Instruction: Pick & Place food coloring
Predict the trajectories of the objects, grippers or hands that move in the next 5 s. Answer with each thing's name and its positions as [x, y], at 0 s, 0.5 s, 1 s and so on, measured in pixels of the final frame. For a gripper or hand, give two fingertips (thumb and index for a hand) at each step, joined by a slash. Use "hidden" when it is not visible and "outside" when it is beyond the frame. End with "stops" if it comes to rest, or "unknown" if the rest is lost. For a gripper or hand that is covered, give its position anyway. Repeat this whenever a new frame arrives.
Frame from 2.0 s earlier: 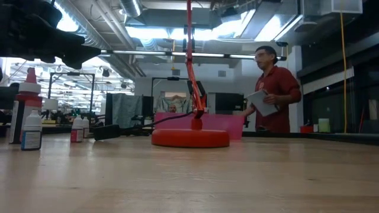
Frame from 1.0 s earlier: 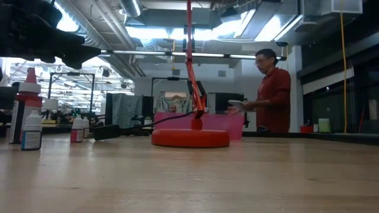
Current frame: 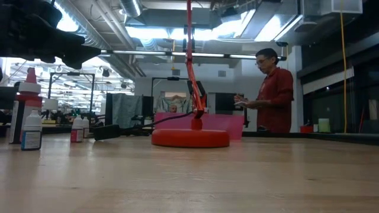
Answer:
yellow food coloring bottle: hidden hidden hidden hidden hidden [359, 70] [324, 77] [280, 85] [236, 94] [220, 104] [215, 111]
white notepad: [242, 104] [243, 105] [241, 104] [241, 104] [241, 103] [241, 103] [241, 106] [240, 109] [239, 113] hidden [137, 109]
hand on the left: [237, 96]/[235, 98] [233, 98]/[228, 96] [236, 97]/[233, 98] [239, 95]/[236, 98] [240, 95]/[238, 98] [241, 95]/[238, 98] outside outside outside outside [126, 105]/[122, 107]
hand on the right: [246, 102]/[242, 105] [247, 104]/[242, 106] [247, 102]/[242, 105] [248, 100]/[244, 104] [248, 100]/[244, 104] [248, 100]/[244, 104] [247, 103]/[243, 107] [246, 106]/[243, 111] [245, 110]/[242, 114] [210, 112]/[206, 115] [123, 104]/[120, 108]
robot's right gripper: outside outside outside outside outside outside [283, 61]/[286, 62] [260, 75]/[263, 76] [236, 85]/[238, 86] [223, 93]/[226, 94] [217, 99]/[220, 101]

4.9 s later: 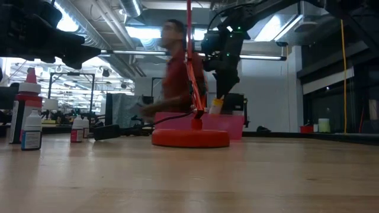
yellow food coloring bottle: [216, 109] [213, 117] stops
hand on the left: [144, 106]/[141, 109] [52, 98]/[47, 99] outside outside outside outside outside outside outside outside outside
hand on the right: [144, 108]/[140, 112] [41, 85]/[37, 89] outside outside outside outside outside outside outside outside outside
robot's right gripper: [219, 98]/[221, 99] [215, 108]/[218, 109] [214, 108]/[217, 109] [212, 98]/[215, 100] [232, 87]/[240, 88] [274, 78]/[280, 82] [372, 48]/[350, 64] outside outside outside outside

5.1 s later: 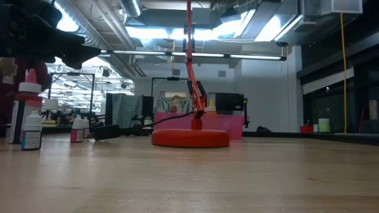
purple food coloring bottle: hidden hidden [274, 76] [240, 88] [229, 101] [225, 111] [226, 116] stops
robot's right gripper: outside outside [271, 64]/[271, 66] [240, 80]/[243, 81] [231, 95]/[233, 96] [226, 103]/[228, 103] [227, 112]/[229, 113] [217, 96]/[222, 98] [223, 79]/[232, 83] [236, 65]/[243, 79] [262, 52]/[264, 66]

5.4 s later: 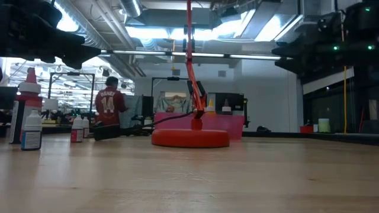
robot's left gripper: [100, 51]/[85, 42] [100, 51]/[85, 42] [100, 51]/[85, 42] [100, 51]/[85, 42] [100, 51]/[85, 42] [100, 50]/[85, 40] [102, 45]/[91, 29] [103, 41]/[107, 28] [118, 50]/[131, 40] [107, 78]/[123, 75] [94, 86]/[108, 85]
robot's right gripper: [274, 52]/[276, 63] [278, 67]/[285, 76] [285, 86]/[292, 95] [286, 78]/[293, 88] stops

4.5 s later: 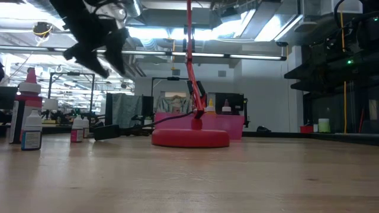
robot's left gripper: [107, 78]/[123, 75] [94, 86]/[108, 85] [98, 86]/[110, 85] [100, 88]/[114, 84] [101, 88]/[116, 83] [97, 94]/[113, 93] [80, 102]/[96, 104] [77, 115]/[92, 120] [78, 122]/[91, 127] [81, 122]/[90, 127] [82, 125]/[89, 130]

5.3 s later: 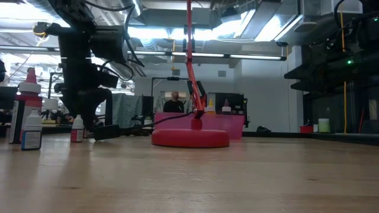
small red-label dropper bottle: [85, 128] [89, 122] [99, 107] [126, 83] [149, 98] [163, 109] [164, 117] hidden hidden hidden hidden
robot's left gripper: [82, 125]/[89, 129] [86, 125]/[88, 126] [99, 101]/[102, 101] [128, 75]/[130, 75] [151, 97]/[151, 98] [162, 109]/[162, 109] [165, 121]/[166, 121] [165, 126]/[166, 127] [164, 123]/[165, 124] [159, 89]/[163, 90] [122, 72]/[130, 70]

